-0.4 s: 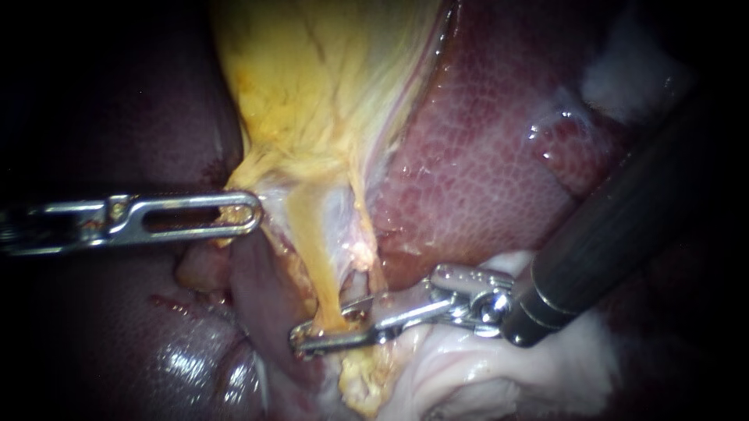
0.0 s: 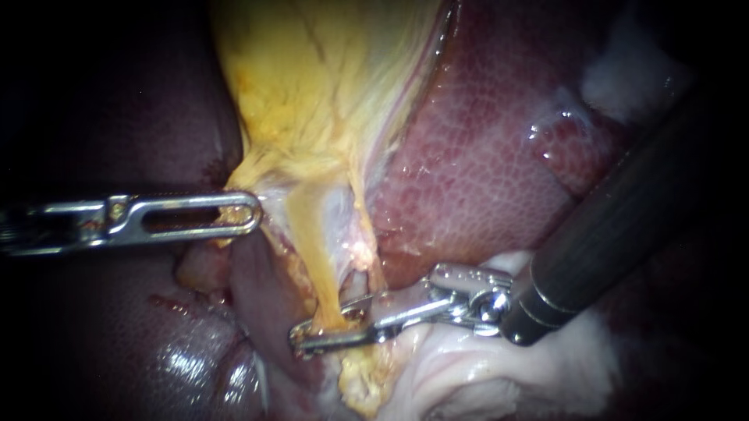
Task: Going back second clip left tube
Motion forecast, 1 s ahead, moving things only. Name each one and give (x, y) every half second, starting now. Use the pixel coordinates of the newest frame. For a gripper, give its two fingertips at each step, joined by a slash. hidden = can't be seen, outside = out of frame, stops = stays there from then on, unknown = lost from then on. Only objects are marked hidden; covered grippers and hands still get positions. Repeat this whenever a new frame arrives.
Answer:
translucent surgical clip: (325, 331) (338, 311) (340, 314)
right gripper: (295, 350)/(291, 332) (317, 339)/(309, 289) (374, 320)/(361, 268)

